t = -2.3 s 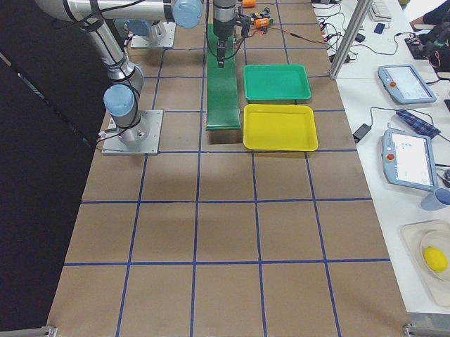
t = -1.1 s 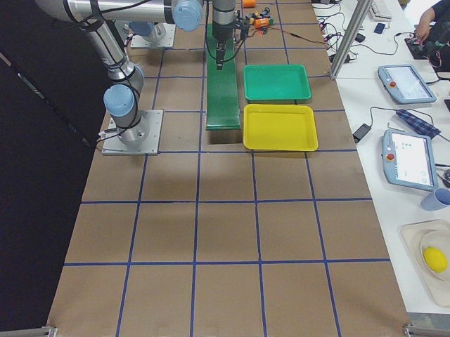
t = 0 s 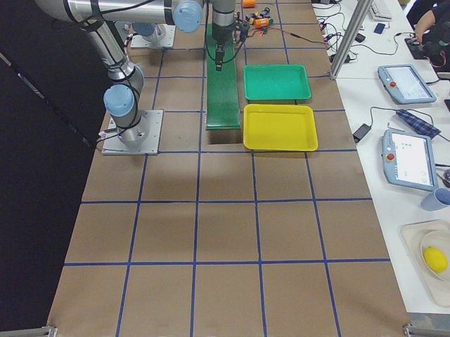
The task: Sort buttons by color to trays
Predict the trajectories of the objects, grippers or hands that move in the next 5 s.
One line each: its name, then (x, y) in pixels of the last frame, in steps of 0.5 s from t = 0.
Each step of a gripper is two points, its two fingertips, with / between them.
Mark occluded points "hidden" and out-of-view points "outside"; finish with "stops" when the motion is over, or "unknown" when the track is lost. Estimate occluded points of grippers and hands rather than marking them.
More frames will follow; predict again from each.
robot's left gripper: outside outside outside (257, 2)/(256, 9) (254, 6)/(253, 10) (252, 0)/(252, 4) (245, 8)/(241, 11) (232, 17)/(224, 19) (230, 25)/(222, 25) (233, 23)/(219, 25) (249, 4)/(234, 9)

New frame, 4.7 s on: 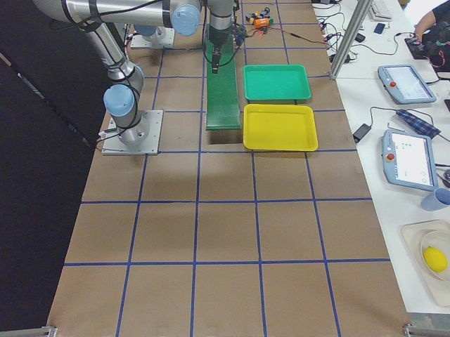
robot's left gripper: (236, 20)/(221, 22) outside/(243, 4) outside/(256, 5) (262, 8)/(251, 12) (259, 16)/(248, 18) (258, 19)/(249, 21) (254, 11)/(246, 14) (235, 7)/(230, 11) (223, 20)/(221, 26) (224, 25)/(224, 31) (237, 9)/(238, 16)

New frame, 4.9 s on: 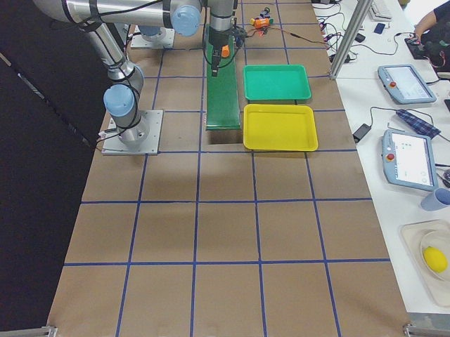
orange cylinder: (225, 51) (225, 53) (226, 55) (226, 57) (226, 59) (226, 61) (226, 63) (226, 65) (226, 67) (225, 69) (225, 71)
robot's left gripper: (234, 11)/(235, 18) (259, 5)/(257, 11) (269, 12)/(260, 16) (272, 9)/(263, 13) (269, 12)/(262, 17) (272, 10)/(265, 16) (272, 8)/(265, 13) (270, 11)/(263, 16) (268, 15)/(262, 20) (267, 9)/(261, 13) (250, 4)/(247, 8)
robot's right gripper: (217, 64)/(214, 76) (217, 64)/(214, 76) (220, 63)/(217, 75) (225, 61)/(223, 73) (226, 61)/(223, 73) (226, 61)/(223, 73) (225, 61)/(222, 73) (223, 55)/(221, 69) (220, 50)/(219, 65) (217, 50)/(216, 65) (218, 56)/(216, 70)

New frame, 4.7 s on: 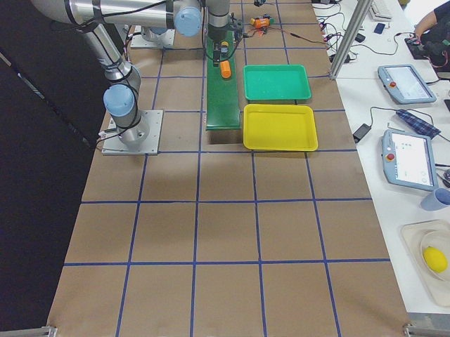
orange cylinder: (225, 69) (225, 72) (226, 74) (226, 76) (226, 78) (226, 81) (226, 83) (226, 85) (226, 87) (227, 90) (227, 92)
yellow push button: (224, 48) (225, 51) (225, 53) (225, 55) (225, 57) (225, 59) (225, 61) (225, 63) (225, 65) (225, 67) (225, 69)
robot's left gripper: (264, 5)/(258, 9) (242, 8)/(240, 13) (224, 24)/(226, 30) (224, 29)/(226, 37) (240, 16)/(240, 23) (262, 9)/(259, 15) (270, 16)/(262, 20) (269, 23)/(257, 25) (269, 24)/(257, 26) (267, 20)/(256, 23) (268, 20)/(256, 22)
robot's right gripper: (217, 52)/(216, 66) (218, 57)/(216, 70) (220, 58)/(213, 70) (222, 58)/(211, 69) (223, 59)/(210, 70) (224, 60)/(208, 67) (225, 57)/(206, 62) (225, 56)/(206, 59) (226, 55)/(206, 58) (234, 58)/(215, 60) (236, 62)/(218, 64)

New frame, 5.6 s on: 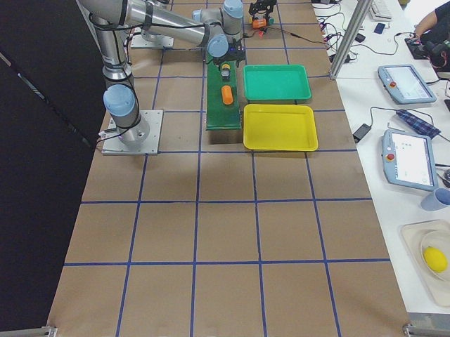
orange cylinder: (227, 95) (227, 97) (227, 100) (227, 102) (227, 105) (228, 107) (228, 110) (228, 112) (228, 115) (229, 121) (230, 129)
orange cylinder: (259, 23) (259, 23) (259, 23) (259, 23) (253, 20) (246, 16) (238, 17) (232, 24) (225, 32) hidden hidden
yellow push button: (226, 72) (226, 74) (226, 76) (226, 78) (243, 87) (259, 97) (270, 108) (272, 119) (274, 129) stops
green push button: hidden hidden hidden hidden hidden hidden (224, 56) (224, 59) (224, 61) (224, 64) (224, 67)
robot's left gripper: (268, 22)/(256, 23) (268, 22)/(256, 23) (267, 21)/(255, 23) (267, 23)/(255, 24) (266, 24)/(255, 25) (256, 16)/(249, 21) (239, 15)/(237, 22) (222, 26)/(224, 34) (227, 27)/(229, 35) (239, 8)/(241, 15) (259, 7)/(260, 13)
robot's right gripper: (237, 68)/(220, 70) (237, 74)/(220, 76) (231, 80)/(215, 82) (231, 82)/(223, 83) (250, 77)/(242, 79) (266, 89)/(258, 93) (276, 113)/(268, 117) (279, 123)/(271, 127) (281, 117)/(265, 125) (271, 92)/(255, 100) (250, 73)/(233, 80)

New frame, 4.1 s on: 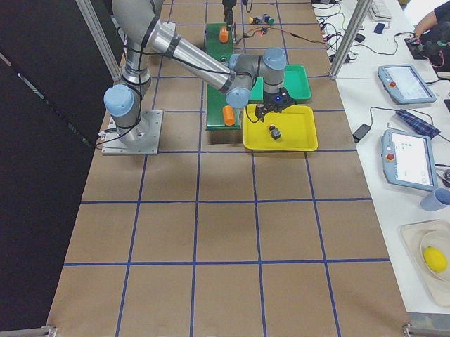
orange cylinder: (229, 116) (229, 123) (230, 130) (231, 137) (219, 154) (207, 171) (199, 181) (194, 184) (189, 187) stops
orange cylinder: (224, 34) hidden hidden hidden hidden hidden hidden hidden hidden hidden (221, 55)
green push button: (224, 62) (224, 65) (225, 67) (225, 70) (225, 73) (226, 76) (227, 77) (229, 76) (232, 75) (252, 77) (269, 81)
green push button: (256, 20) (256, 20) (256, 20) (256, 20) (253, 19) (250, 17) hidden hidden hidden hidden (222, 31)
robot's left gripper: (229, 25)/(231, 32) (244, 6)/(245, 12) (261, 9)/(262, 15) (265, 17)/(266, 23) (263, 19)/(265, 24) (261, 21)/(261, 23) (250, 17)/(251, 20) (238, 23)/(238, 26) (231, 25)/(233, 28) (228, 28)/(231, 31) (224, 31)/(228, 33)
robot's right gripper: (280, 114)/(263, 122) (267, 85)/(251, 94) (247, 70)/(230, 77) (238, 66)/(222, 71) (235, 67)/(218, 72) (233, 74)/(217, 78) (234, 77)/(219, 81) (230, 82)/(218, 85) (237, 77)/(229, 80) (263, 74)/(256, 77) (273, 83)/(267, 87)

